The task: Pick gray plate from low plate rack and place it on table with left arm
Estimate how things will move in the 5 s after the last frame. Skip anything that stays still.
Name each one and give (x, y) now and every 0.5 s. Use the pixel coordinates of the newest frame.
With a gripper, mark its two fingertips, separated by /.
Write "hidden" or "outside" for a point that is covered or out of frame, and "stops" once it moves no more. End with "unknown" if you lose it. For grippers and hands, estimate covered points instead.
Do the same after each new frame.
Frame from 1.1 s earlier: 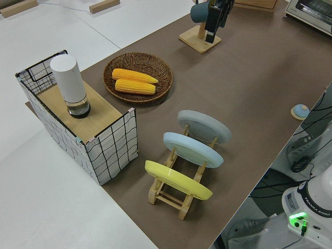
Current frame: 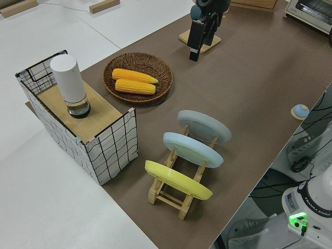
gray plate: (204, 127) (204, 127) (204, 127) (205, 127) (205, 126) (205, 125) (212, 111) (220, 96) (226, 83) (228, 74) (225, 76)
black robot gripper: (193, 61)/(208, 45) (194, 87)/(207, 70) (196, 112)/(207, 96) (197, 129)/(206, 114) (200, 127)/(205, 117) (202, 126)/(204, 121) (210, 111)/(212, 106) (219, 95)/(221, 90) (222, 82)/(224, 78) (221, 75)/(223, 71) (217, 78)/(219, 74)

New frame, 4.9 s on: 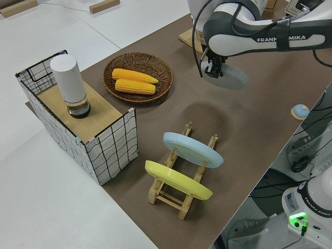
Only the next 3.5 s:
gray plate: (225, 75) (225, 80) (225, 85) (224, 91) (218, 100) stops
black robot gripper: (217, 77)/(219, 73) (218, 83)/(220, 79) (219, 89)/(221, 85) (220, 94)/(223, 88) (216, 96)/(225, 80) (211, 73)/(223, 58) (206, 50)/(221, 36) (204, 38)/(219, 24)

